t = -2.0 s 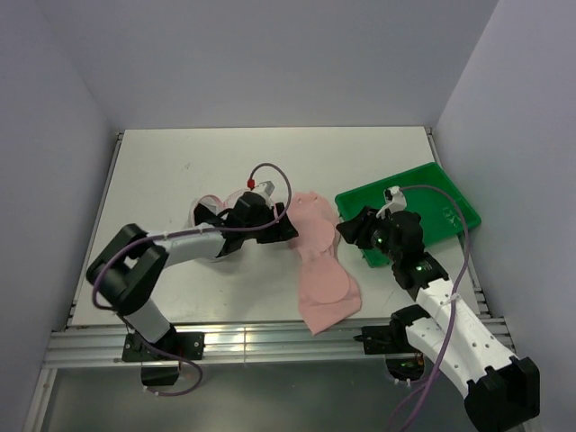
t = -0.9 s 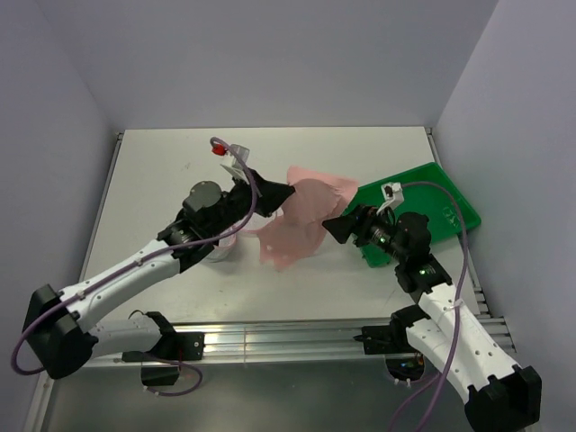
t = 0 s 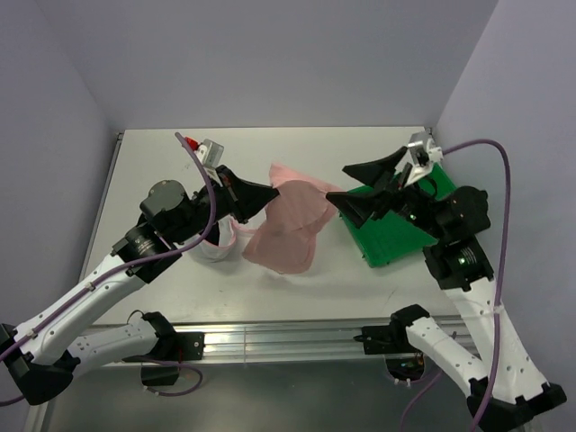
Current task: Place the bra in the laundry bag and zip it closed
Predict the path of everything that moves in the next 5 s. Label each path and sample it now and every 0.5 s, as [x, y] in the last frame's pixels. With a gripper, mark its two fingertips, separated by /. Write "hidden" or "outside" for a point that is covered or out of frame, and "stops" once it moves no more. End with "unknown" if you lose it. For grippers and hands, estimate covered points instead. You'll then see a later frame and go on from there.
pink bra: [291, 219] [288, 226] [282, 223] [283, 213] [284, 219] [272, 210] [265, 239] [268, 234] [270, 241] [278, 225] [288, 215]
robot's left gripper: [277, 190]/[277, 190] [277, 194]/[277, 194] [245, 216]/[261, 235] [260, 221]/[274, 234] [274, 214]/[274, 214] [267, 183]/[267, 183] [261, 204]/[261, 204] [268, 206]/[268, 206] [263, 205]/[268, 208] [214, 210]/[236, 214] [185, 223]/[208, 217]
robot's right gripper: [326, 192]/[341, 168] [305, 200]/[307, 196] [300, 178]/[300, 178] [301, 177]/[301, 177] [310, 209]/[312, 201] [312, 246]/[318, 220] [298, 211]/[313, 188] [285, 244]/[290, 220] [276, 247]/[278, 233] [278, 236]/[279, 234] [291, 225]/[292, 223]

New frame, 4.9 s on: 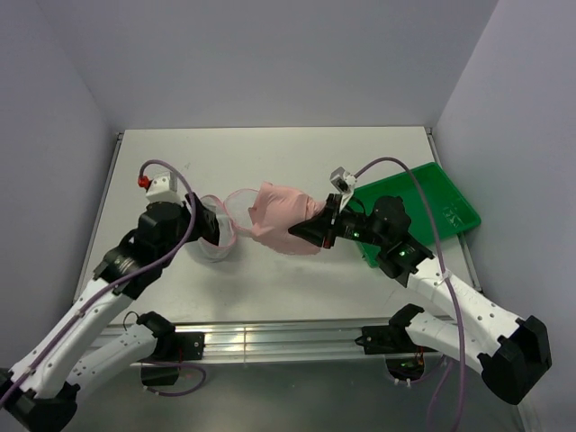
pink bra: [286, 220] [292, 202] [296, 175] [267, 197] [251, 226] [248, 248] [245, 244] [244, 231] [249, 226] [250, 234] [250, 242]
white mesh laundry bag with pink trim: [226, 224] [226, 224] [246, 230] [250, 240] [252, 244] [249, 250] [242, 241] [240, 225] [250, 221] [247, 230] [245, 238]
robot's left gripper: [188, 218]/[212, 213] [195, 221]/[197, 220] [236, 221]/[236, 221] [227, 239]/[227, 239] [219, 240]/[219, 240] [221, 238]/[221, 238] [229, 236]/[229, 236] [243, 248]/[243, 248] [253, 252]/[253, 252] [243, 251]/[243, 251] [239, 250]/[239, 250]
robot's right gripper: [289, 228]/[290, 226] [294, 207]/[296, 205] [301, 180]/[303, 179] [257, 182]/[258, 182] [255, 238]/[256, 238] [237, 259]/[239, 258] [232, 264]/[233, 264] [235, 237]/[236, 238] [246, 238]/[248, 238] [249, 232]/[273, 236] [254, 223]/[279, 224]

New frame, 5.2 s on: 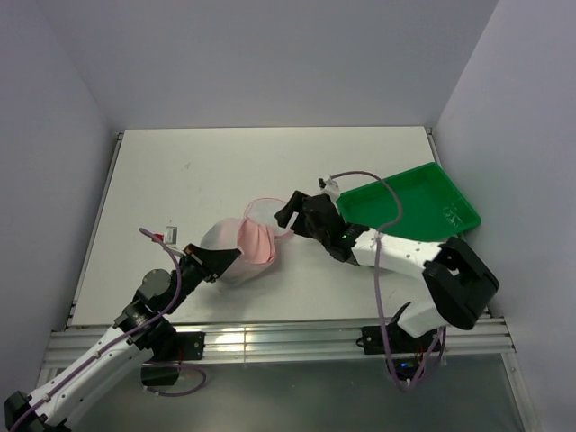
pink bra: [251, 244] [251, 243] [258, 241] [258, 246] [267, 243] [273, 246] [278, 246] [274, 243] [273, 243] [272, 241] [270, 235]
white mesh laundry bag with pink trim: [247, 239] [247, 239] [255, 234] [261, 242] [269, 240] [276, 240] [279, 242] [273, 243] [272, 243] [272, 242] [272, 236]
robot's left gripper: [238, 250]/[238, 250] [238, 250]/[238, 250] [238, 244]/[238, 244] [236, 226]/[236, 226] [238, 216]/[238, 216] [243, 221]/[243, 221] [249, 218]/[249, 218] [248, 218]/[248, 218] [250, 218]/[250, 218] [251, 215]/[251, 215] [236, 215]/[248, 216]
robot's right gripper: [276, 215]/[297, 222] [283, 216]/[293, 224] [293, 182]/[293, 182] [318, 212]/[318, 212] [316, 213]/[316, 213] [315, 216]/[315, 216] [253, 254]/[263, 244] [286, 248]/[304, 241] [299, 243]/[311, 247] [293, 240]/[294, 240] [297, 232]/[297, 232]

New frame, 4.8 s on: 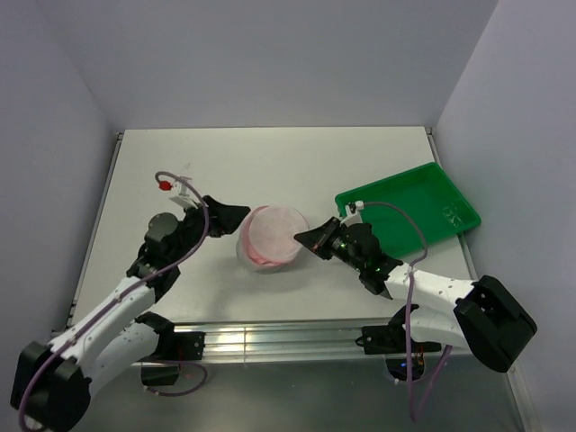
robot's left gripper: [233, 210]/[249, 208] [268, 265]/[270, 265] [286, 259]/[297, 261] [288, 247]/[298, 249] [287, 243]/[287, 243] [277, 250]/[277, 250] [276, 255]/[276, 255] [287, 255]/[287, 255] stops
robot's right gripper: [296, 236]/[296, 236] [292, 227]/[292, 227] [294, 228]/[294, 228] [296, 229]/[296, 229] [295, 230]/[295, 230] [285, 232]/[285, 232] [279, 233]/[279, 233] [287, 229]/[287, 229] [287, 226]/[287, 226] [299, 222]/[315, 225] [294, 237]/[307, 244]

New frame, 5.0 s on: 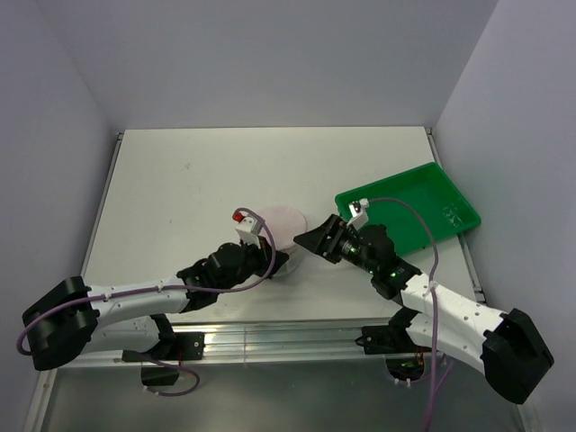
pink bra: [277, 235] [274, 235] [271, 235] [270, 233] [269, 233] [271, 230] [269, 231] [267, 230] [262, 228] [259, 232] [258, 232]
white mesh laundry bag with pink trim: [277, 239] [275, 240] [273, 239] [272, 235] [271, 234] [273, 231] [270, 231] [267, 230] [261, 229] [259, 233] [257, 233]
robot's left gripper: [288, 255]/[288, 255] [291, 265]/[291, 265] [266, 258]/[266, 258] [251, 260]/[251, 260] [273, 264]/[273, 264] [284, 261]/[284, 261] [278, 260]/[278, 260] [252, 257]/[252, 257] [274, 257]/[274, 257] [273, 257]/[273, 257] [240, 255]/[240, 255]
robot's right gripper: [295, 237]/[307, 245] [286, 248]/[288, 249] [293, 232]/[293, 232] [288, 227]/[288, 228] [292, 230]/[309, 233] [283, 246]/[293, 247] [291, 233]/[291, 233] [286, 209]/[286, 209] [283, 235]/[297, 237] [279, 241]/[279, 241] [281, 213]/[282, 213]

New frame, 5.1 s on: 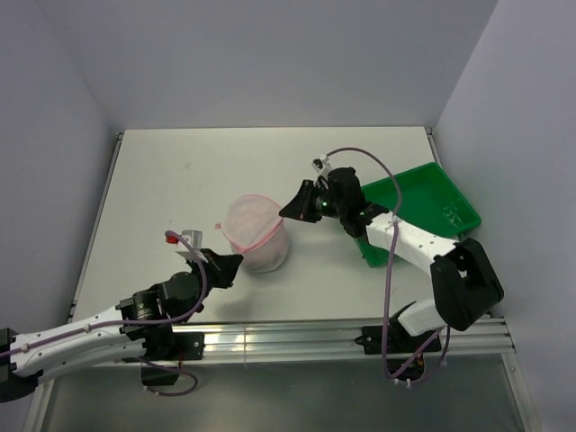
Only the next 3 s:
robot's left gripper: [241, 255]/[241, 255] [273, 256]/[273, 256] [272, 256]/[272, 256] [251, 260]/[251, 260] [240, 259]/[241, 259] [211, 226]/[238, 225] [182, 238]/[209, 235]
robot's right gripper: [280, 212]/[283, 212] [276, 247]/[291, 249] [272, 238]/[272, 238] [282, 218]/[282, 218] [278, 219]/[278, 219] [279, 208]/[300, 213] [319, 206]/[342, 208]

